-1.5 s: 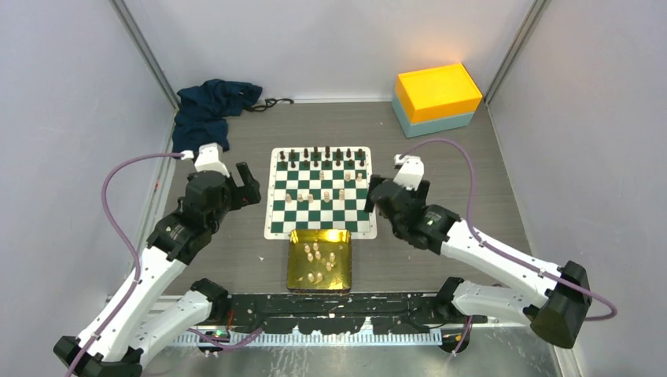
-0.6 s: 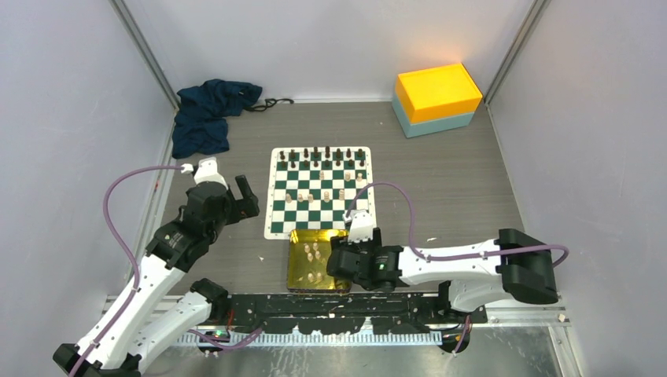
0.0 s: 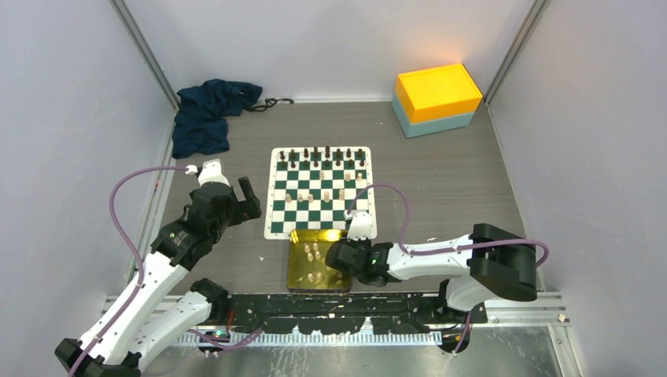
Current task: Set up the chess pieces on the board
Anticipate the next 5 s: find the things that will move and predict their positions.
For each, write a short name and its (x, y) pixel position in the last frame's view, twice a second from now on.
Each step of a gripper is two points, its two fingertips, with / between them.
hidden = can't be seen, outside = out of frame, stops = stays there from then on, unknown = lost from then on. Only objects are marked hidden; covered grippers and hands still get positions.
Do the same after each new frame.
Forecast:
gold metal tray: (319, 260) (350, 232) (382, 203) (406, 184) (415, 177) (413, 172) stops
robot's left gripper: (226, 208)/(258, 200) (227, 208)/(258, 199) (227, 208)/(258, 199) (229, 208)/(260, 199) (233, 206)/(263, 197) (237, 206)/(268, 199) stops
robot's right gripper: (347, 253)/(352, 253) (354, 245)/(354, 245) (397, 212)/(397, 212) (443, 196)/(443, 196) (443, 192)/(443, 192) (439, 188)/(439, 188) (432, 180)/(442, 191) (420, 157)/(435, 167) (368, 177)/(383, 177) (358, 170)/(372, 169) (356, 171)/(367, 170)

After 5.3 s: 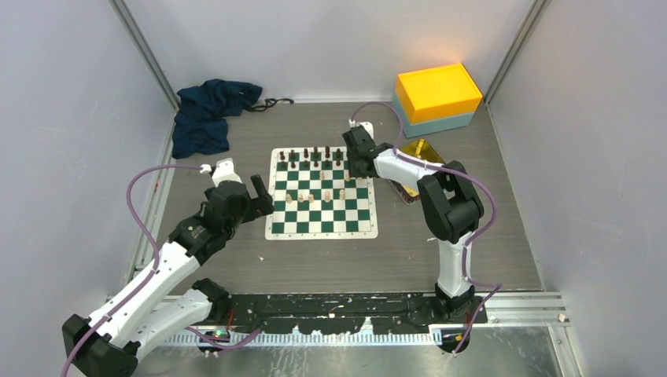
robot's right gripper: (356, 172)/(366, 171) (359, 174)/(362, 174) (361, 170)/(365, 169) (363, 217)/(367, 216) (364, 223)/(368, 222) (363, 221)/(367, 220) (363, 220)/(367, 219) (358, 216)/(368, 214) (347, 178)/(357, 177) (349, 173)/(358, 172) (345, 170)/(354, 169)

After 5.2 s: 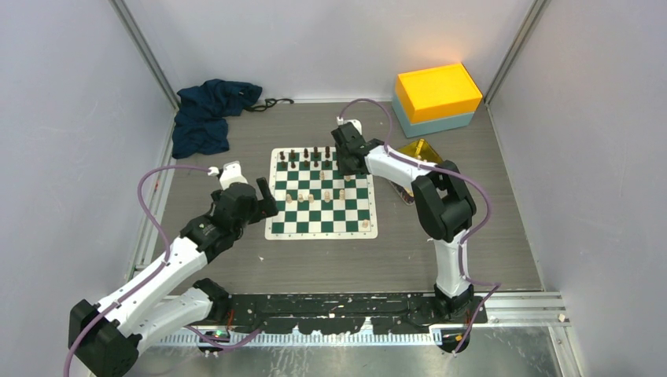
robot's right gripper: (344, 172)/(353, 170) (345, 173)/(352, 172) (346, 173)/(351, 173) (346, 165)/(351, 164) (347, 208)/(352, 207) (350, 220)/(355, 219) stops

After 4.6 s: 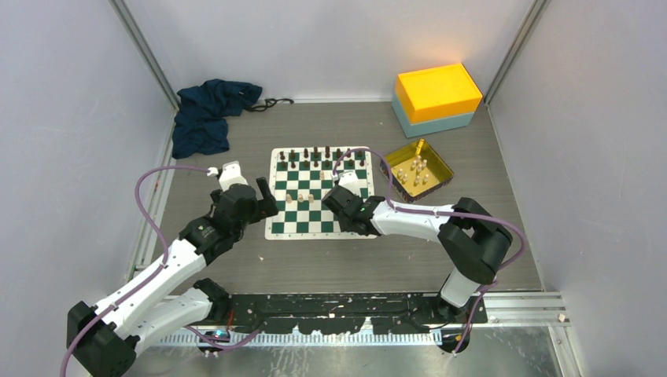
robot's right gripper: (347, 221)/(355, 219) (345, 215)/(354, 212) (334, 196)/(343, 194) (329, 189)/(338, 187) (326, 192)/(335, 189) (325, 194)/(333, 191) (325, 194)/(332, 192) (326, 194)/(330, 192) (326, 193)/(330, 191) (322, 192)/(326, 190) (315, 216)/(319, 214)

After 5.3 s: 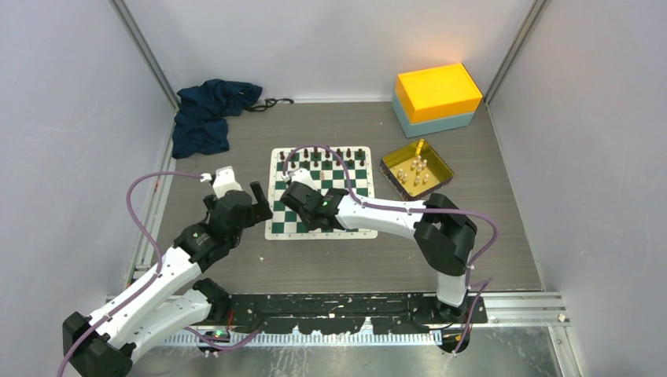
robot's right gripper: (311, 219)/(315, 217) (312, 221)/(316, 219) (311, 222)/(316, 220) (311, 223)/(317, 219) (307, 222)/(314, 218) (319, 193)/(327, 190) (341, 174)/(353, 172) (337, 185)/(349, 182) (336, 189)/(349, 186) stops

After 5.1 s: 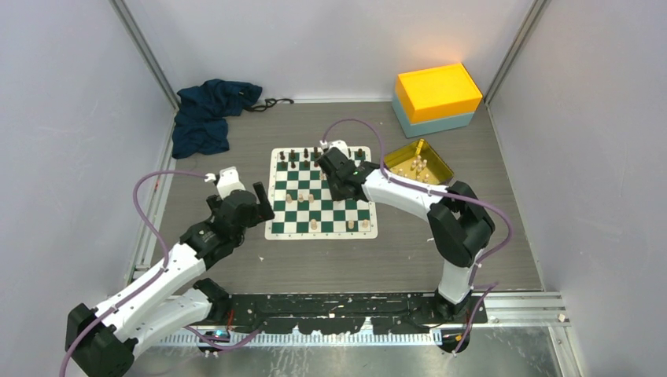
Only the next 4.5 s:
robot's left gripper: (237, 210)/(268, 202) (234, 212)/(264, 203) (233, 213)/(263, 204) (233, 214)/(263, 205) (233, 214)/(264, 206) (233, 214)/(264, 206) (247, 210)/(276, 203) (267, 202)/(292, 199) (274, 197)/(296, 195) (278, 196)/(294, 194)
robot's right gripper: (336, 194)/(341, 193) (321, 216)/(326, 214) (322, 220)/(326, 218) (322, 220)/(327, 218) (323, 221)/(328, 219) (321, 221)/(330, 217) (324, 201)/(335, 197) (338, 196)/(349, 194) (339, 193)/(350, 190) (342, 193)/(353, 190)

